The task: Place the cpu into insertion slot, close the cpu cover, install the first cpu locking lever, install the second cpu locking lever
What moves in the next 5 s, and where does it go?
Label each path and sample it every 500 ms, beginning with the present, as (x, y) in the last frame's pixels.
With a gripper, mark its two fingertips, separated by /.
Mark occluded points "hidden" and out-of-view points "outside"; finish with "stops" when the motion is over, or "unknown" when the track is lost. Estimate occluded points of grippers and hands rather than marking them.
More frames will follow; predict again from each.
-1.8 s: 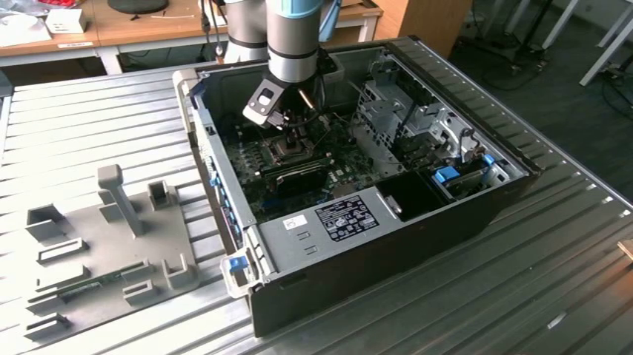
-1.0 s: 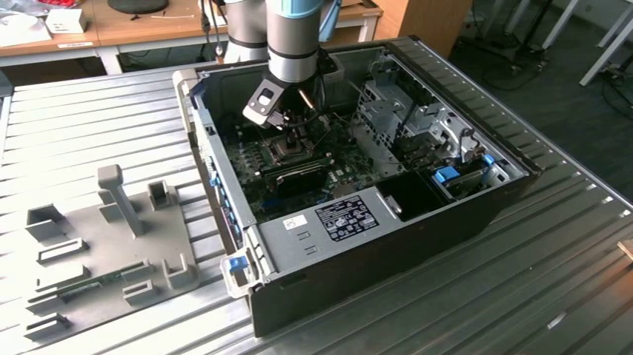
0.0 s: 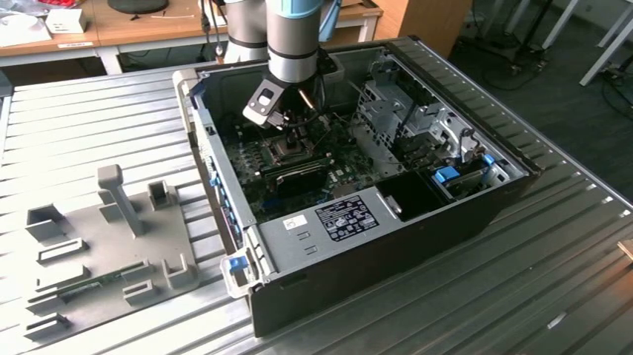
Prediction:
gripper: (291, 146)/(291, 146) (291, 146)/(291, 145) (291, 144)/(291, 144) (291, 143)/(291, 142) (291, 140)/(291, 140) (292, 136)/(291, 136) (292, 136)/(292, 135) (292, 135)/(292, 135) (292, 135)/(292, 135) (292, 133)/(292, 133) (292, 130)/(292, 129)

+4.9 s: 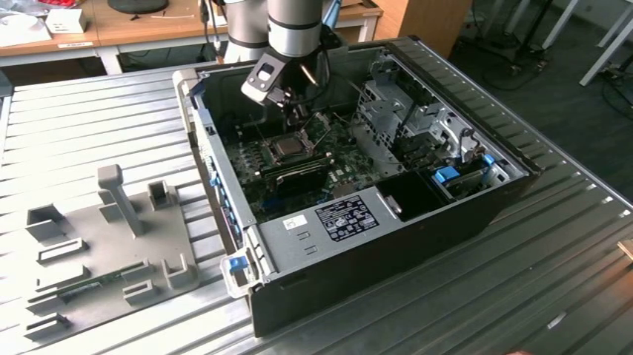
gripper: (292, 130)/(292, 130) (292, 128)/(292, 128) (292, 125)/(292, 125) (293, 120)/(292, 120) (293, 118)/(293, 117) (293, 118)/(293, 117) (295, 117)/(295, 117) (300, 116)/(300, 115) (305, 114)/(305, 114) (310, 113)/(310, 113) (315, 112)/(314, 112)

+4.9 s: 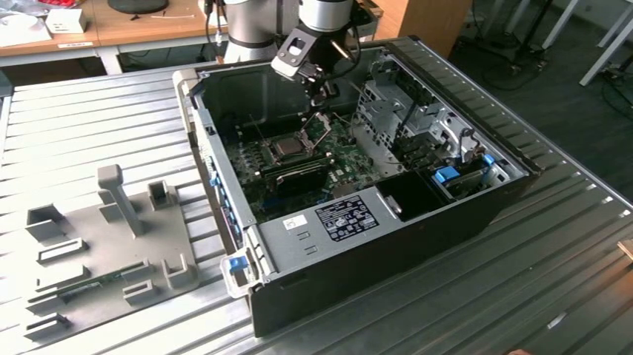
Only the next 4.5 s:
gripper: (314, 112)/(313, 112) (318, 111)/(318, 111) (322, 110)/(322, 110) (325, 110)/(325, 110) (327, 110)/(327, 109) (330, 109)/(330, 109) (334, 108)/(334, 108) stops

